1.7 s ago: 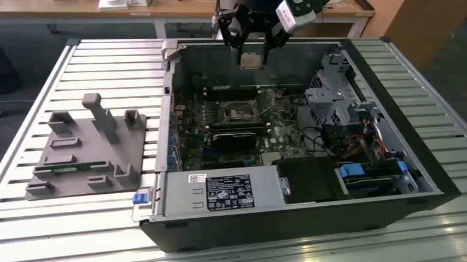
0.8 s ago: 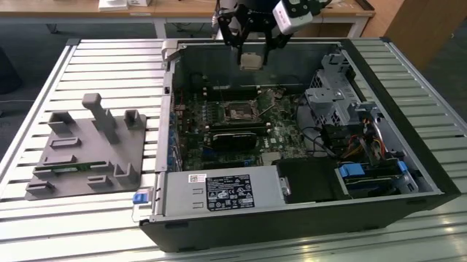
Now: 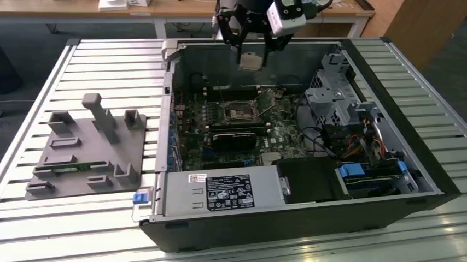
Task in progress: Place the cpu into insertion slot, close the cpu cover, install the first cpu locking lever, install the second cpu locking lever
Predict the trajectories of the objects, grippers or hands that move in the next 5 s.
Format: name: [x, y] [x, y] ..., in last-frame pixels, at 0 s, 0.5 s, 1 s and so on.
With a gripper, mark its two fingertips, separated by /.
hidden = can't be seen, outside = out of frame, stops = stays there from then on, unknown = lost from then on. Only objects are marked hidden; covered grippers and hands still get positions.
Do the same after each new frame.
square silver CPU: [250, 63] [250, 63] [249, 64] [248, 64] [247, 65] [247, 66] [247, 67] [247, 68] stops
gripper: [261, 70]/[240, 68] [259, 71]/[237, 68] [258, 72]/[237, 68] [259, 73]/[238, 68] [259, 74]/[239, 68] [259, 75]/[239, 68] [259, 76]/[240, 69] [259, 78]/[241, 69] [259, 80]/[242, 70] [259, 82]/[243, 71] [259, 84]/[244, 73]

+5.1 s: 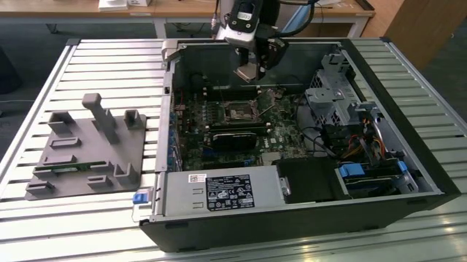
square silver CPU: [247, 72] [247, 74] [248, 76] [248, 77] [248, 79] [248, 81] [247, 83] [246, 85] [246, 87] stops
gripper: [259, 84]/[244, 73] [258, 86]/[245, 74] [258, 88]/[246, 76] [257, 91]/[247, 77] [256, 92]/[248, 79] [256, 94]/[248, 81] [255, 97]/[248, 83] [254, 99]/[248, 85] [253, 102]/[248, 88] stops

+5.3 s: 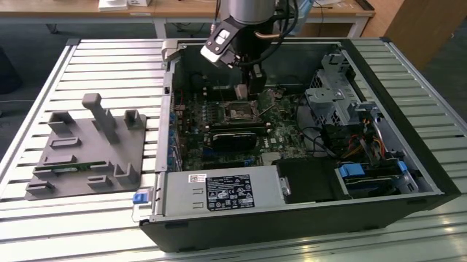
square silver CPU: [244, 91] [244, 93] [243, 94] [243, 96] [242, 97] [242, 98] [242, 100] [241, 102] [241, 103] stops
gripper: [251, 105]/[247, 91] [250, 107]/[246, 93] [249, 109]/[245, 95] [248, 110]/[244, 97] [247, 111]/[243, 97] [247, 112]/[243, 99] [246, 114]/[243, 101] [246, 115]/[242, 102] [245, 117]/[242, 104] stops

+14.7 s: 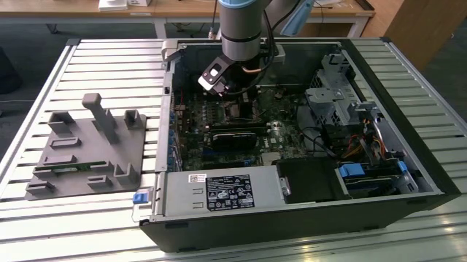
gripper: [243, 123]/[240, 109] [243, 122]/[240, 107] [243, 120]/[240, 106] [242, 118]/[240, 108] [241, 116]/[240, 111] [240, 114]/[240, 114] [241, 114]/[241, 114] [242, 114]/[242, 114] stops

